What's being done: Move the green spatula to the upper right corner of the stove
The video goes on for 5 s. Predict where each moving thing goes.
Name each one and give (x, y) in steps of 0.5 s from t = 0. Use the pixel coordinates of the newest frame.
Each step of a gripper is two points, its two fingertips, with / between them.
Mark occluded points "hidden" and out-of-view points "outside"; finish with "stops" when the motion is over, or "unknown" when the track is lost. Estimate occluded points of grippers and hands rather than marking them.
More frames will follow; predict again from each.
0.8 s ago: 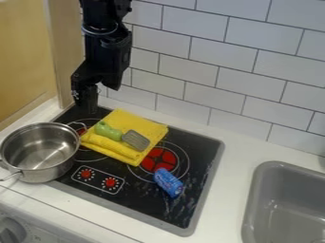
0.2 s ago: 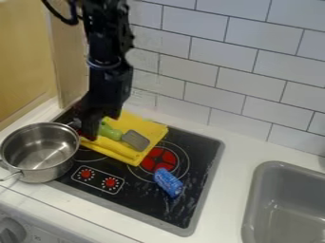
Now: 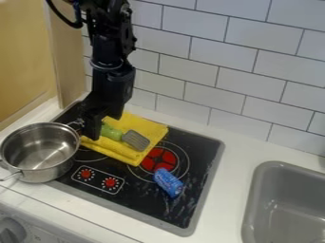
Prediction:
green-handled spatula: (122, 136) (122, 136) (122, 136) (123, 135) (123, 127) (127, 114) (153, 112) (188, 127) (196, 142) (199, 151) (198, 155)
black robot gripper: (95, 140)/(118, 119) (99, 136)/(120, 116) (102, 139)/(121, 123) (105, 140)/(120, 127) (107, 131)/(119, 119) (110, 119)/(122, 107) (134, 118)/(147, 105) (170, 132)/(183, 119) (179, 145)/(192, 133) (181, 151)/(196, 138) (178, 153)/(197, 137)

